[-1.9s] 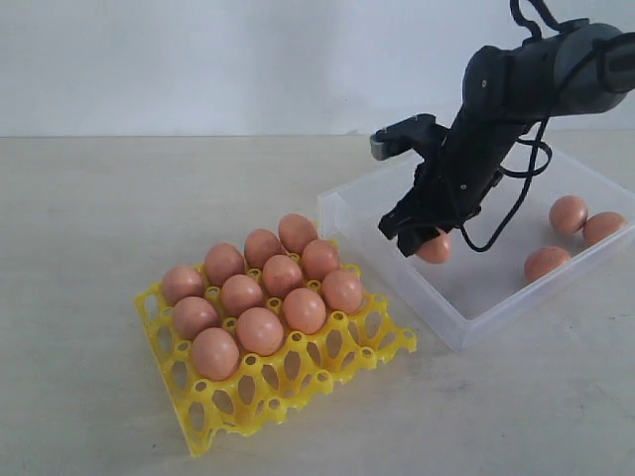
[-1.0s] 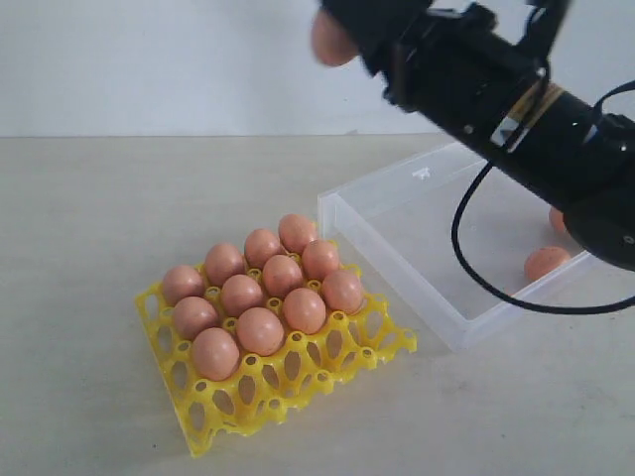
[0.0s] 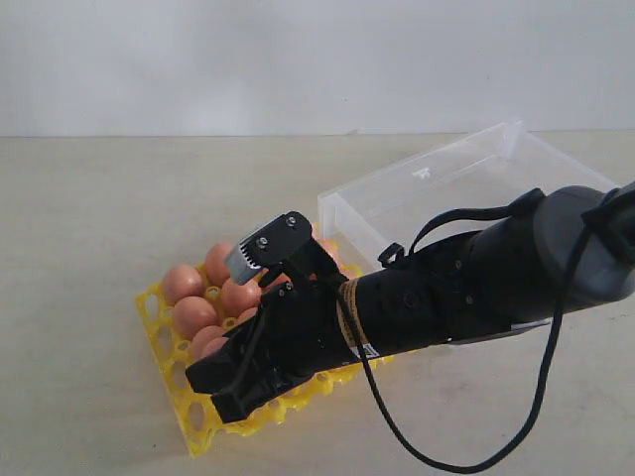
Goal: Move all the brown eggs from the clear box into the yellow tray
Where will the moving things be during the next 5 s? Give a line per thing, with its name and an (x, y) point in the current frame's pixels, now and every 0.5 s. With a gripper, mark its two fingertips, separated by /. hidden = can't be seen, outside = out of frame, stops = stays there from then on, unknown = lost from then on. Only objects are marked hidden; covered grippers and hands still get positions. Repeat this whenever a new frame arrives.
brown egg: (226, 363) (231, 366) (227, 368) hidden hidden hidden (231, 398) stops
robot's right gripper: (192, 378)/(221, 349) (202, 384)/(229, 353) (194, 385)/(221, 354) (190, 384)/(219, 354) (184, 391)/(223, 350) (178, 365)/(217, 335) (206, 119)/(206, 118) (420, 16)/(421, 15) (613, 134)/(613, 134) (591, 17)/(591, 17) (585, 106)/(585, 106)

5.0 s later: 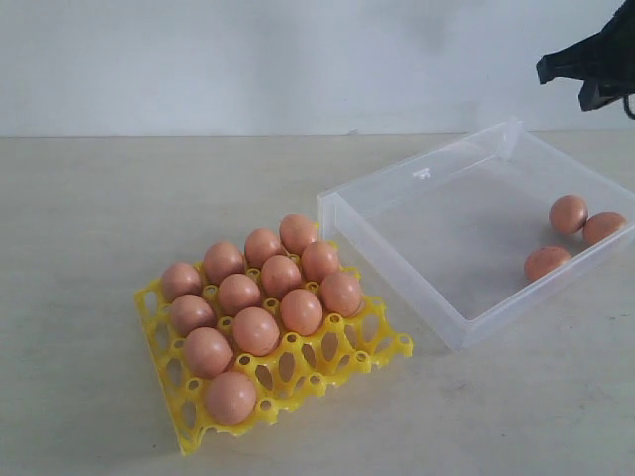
brown egg: (569, 214) (569, 214) (569, 214) (569, 214) (569, 214) (564, 207) (557, 200) (551, 200) (551, 202) (546, 130) (538, 95)
robot's right gripper: (587, 102)/(587, 102) (557, 183)/(598, 178) (544, 177)/(585, 178) (539, 191)/(579, 192) (534, 203)/(574, 205) (540, 196)/(580, 204) (537, 177)/(574, 189) (536, 189)/(571, 203) (532, 206)/(566, 215) (537, 132)/(575, 139) (515, 99)/(554, 108)

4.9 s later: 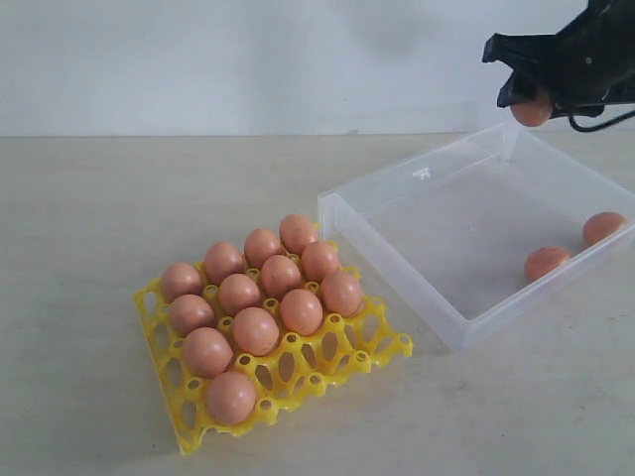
brown egg: (532, 106) (556, 66) (465, 95) (326, 245) (275, 336) (267, 345) (263, 357) (272, 365) (281, 373) stops
robot's right gripper: (504, 99)/(541, 109) (562, 37)/(604, 55) (449, 36)/(465, 61) (256, 271)/(269, 257) (249, 353)/(263, 319) (240, 382)/(251, 346) (242, 381)/(256, 347) (235, 381)/(251, 343) (212, 364)/(228, 330) (388, 71)/(414, 60) (461, 200)/(475, 191)

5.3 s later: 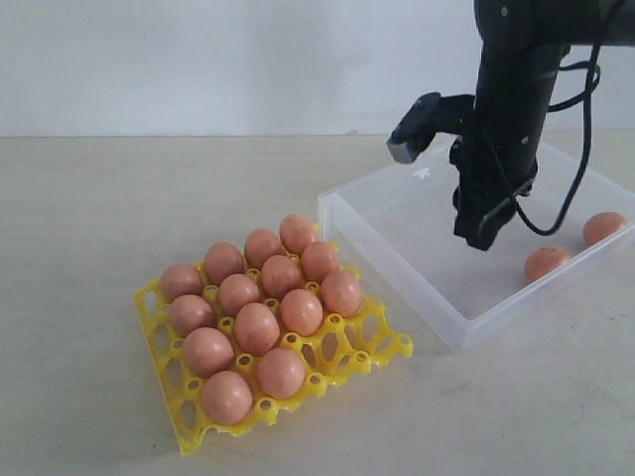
brown egg: (547, 265) (547, 265) (545, 264) (560, 258) (561, 254) (552, 258) (545, 264) (542, 269) (487, 161) hidden (389, 84)
robot's right gripper: (476, 245)/(487, 222) (498, 246)/(502, 187) (514, 270)/(530, 216) (537, 284)/(561, 236) (530, 263)/(548, 242) (504, 252)/(526, 238) (507, 268)/(540, 250) (515, 277)/(545, 265) (459, 152)/(492, 151) (547, 84)/(585, 107) (375, 47)/(386, 68)

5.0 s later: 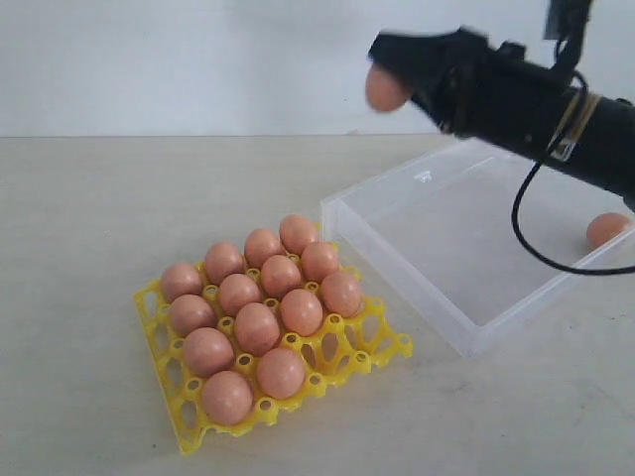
brown egg: (389, 84) (296, 308) (306, 306) (307, 327) (320, 347) stops
robot's right gripper: (375, 47)/(386, 68) (265, 321)/(283, 295) (277, 321)/(298, 293) (270, 339)/(292, 315) (266, 335)/(293, 305) (345, 198)/(367, 184) (550, 157)/(561, 153) (533, 164)/(591, 147) (514, 141)/(560, 153) (507, 234)/(552, 230) (578, 216)/(607, 187)

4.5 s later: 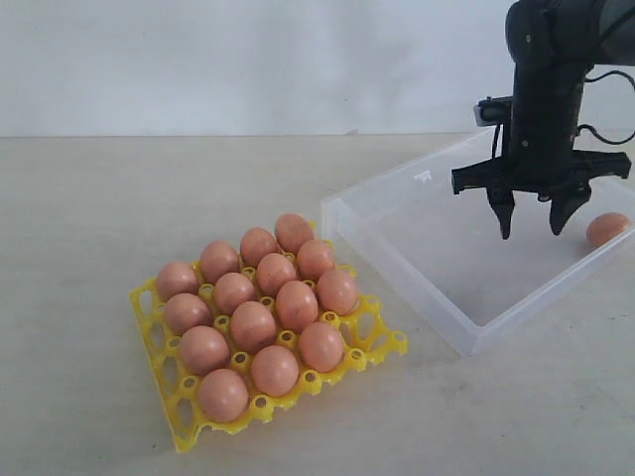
brown egg: (608, 230) (610, 231) (612, 231) (614, 232) (620, 227) (615, 228) (615, 231) (602, 228) (538, 198) (482, 136) (421, 137)
robot's right gripper: (507, 234)/(552, 230) (578, 216)/(607, 187) (598, 241)/(616, 210) (624, 238)/outside (597, 227)/(619, 199) (592, 228)/(623, 206) (591, 241)/(621, 224) (589, 244)/(620, 228) (504, 191)/(536, 188) (467, 117)/(500, 124) (351, 104)/(369, 118)

